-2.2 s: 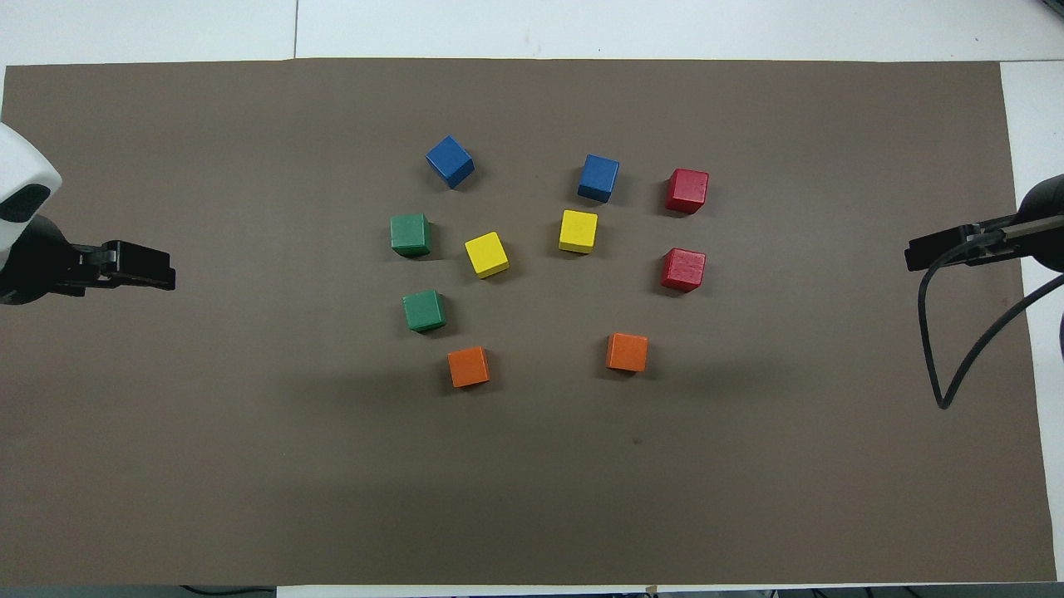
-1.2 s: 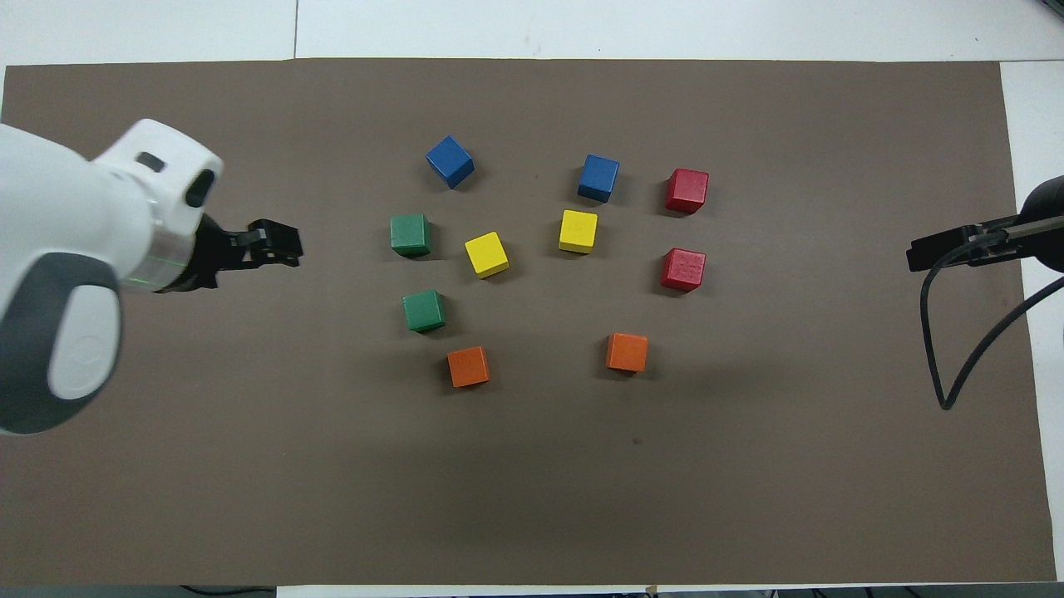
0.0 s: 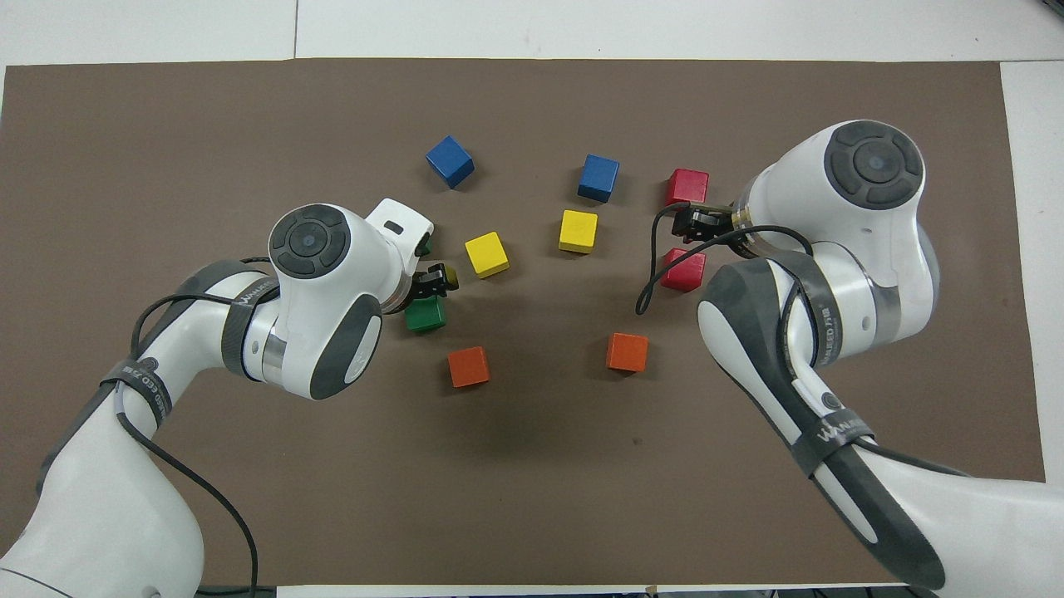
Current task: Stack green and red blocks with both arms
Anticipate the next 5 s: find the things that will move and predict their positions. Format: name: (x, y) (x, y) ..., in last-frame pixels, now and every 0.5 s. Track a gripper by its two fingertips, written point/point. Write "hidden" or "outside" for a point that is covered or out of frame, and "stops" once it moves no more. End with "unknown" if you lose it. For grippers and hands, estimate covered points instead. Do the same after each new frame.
green block: (424, 311) (424, 311) (421, 311) (275, 276) (223, 266) (215, 272) (218, 277) (221, 272) (223, 269) hidden hidden
red block: (683, 269) (683, 269) (683, 269) (683, 269) (703, 261) (789, 250) (834, 253) (835, 254) (835, 254) hidden (835, 254)
robot's left gripper: (439, 287)/(382, 303) (451, 294)/(397, 312) (420, 298)/(388, 308) (261, 265)/(226, 268) (254, 264)/(220, 264) (229, 270)/(196, 271) (238, 275)/(204, 278) (249, 220)/(191, 235) (390, 201)/(334, 225) (423, 215)/(367, 235) (437, 234)/(383, 252)
robot's right gripper: (753, 251)/(689, 236) (729, 252)/(670, 236) (718, 264)/(661, 250) (708, 276)/(664, 266) (703, 272)/(671, 267) (832, 242)/(797, 243) (850, 255)/(816, 256) (856, 248)/(808, 250) (858, 194)/(791, 196) (759, 185)/(696, 178) (723, 177)/(664, 168)

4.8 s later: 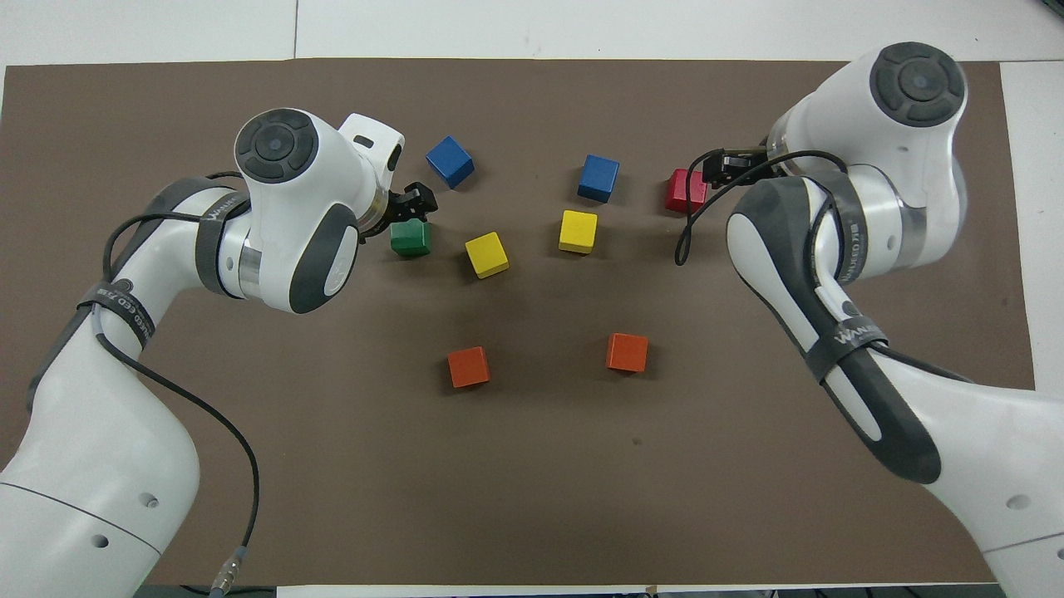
green block: (409, 234) (391, 232) (303, 217) (217, 229) (201, 247) (198, 264) stops
red block: (687, 189) hidden hidden hidden hidden (850, 234) stops
robot's left gripper: (430, 229)/(377, 246) (428, 230)/(396, 244) (339, 218)/(302, 229) (227, 238)/(188, 241) (216, 257)/(178, 259) (215, 274)/(178, 276) (217, 268)/(180, 269) (228, 281)/(176, 283) (227, 271)/(164, 274) (175, 283)/(99, 285) (168, 312)/(90, 316)
robot's right gripper: (731, 177)/(672, 167) (720, 176)/(662, 167) (711, 195)/(658, 187) (704, 193)/(673, 188) (809, 195)/(773, 196) (858, 228)/(823, 228) (862, 232)/(827, 232) (863, 236)/(828, 236) (884, 234)/(823, 233) (917, 196)/(846, 199) (995, 212)/(903, 219)

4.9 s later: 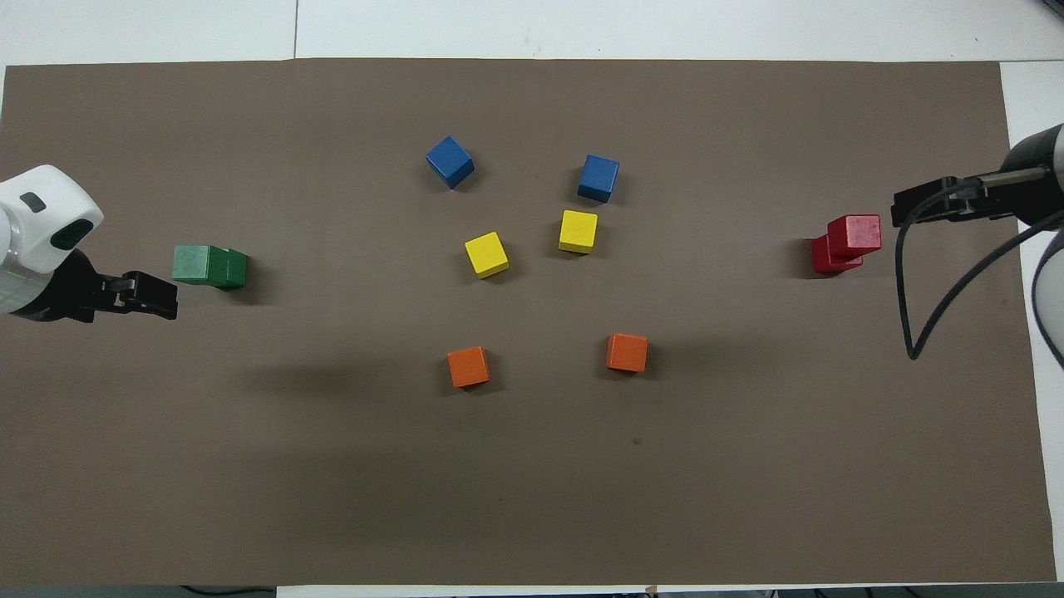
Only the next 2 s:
robot's left gripper: (167, 307)/(88, 311) (169, 296)/(91, 303) (165, 280)/(87, 289) (164, 270)/(86, 279) (165, 271)/(86, 279)
robot's right gripper: (990, 208)/(898, 215) (1001, 220)/(909, 230) (1010, 221)/(918, 230) (1012, 224)/(920, 232) (1012, 236)/(921, 244)

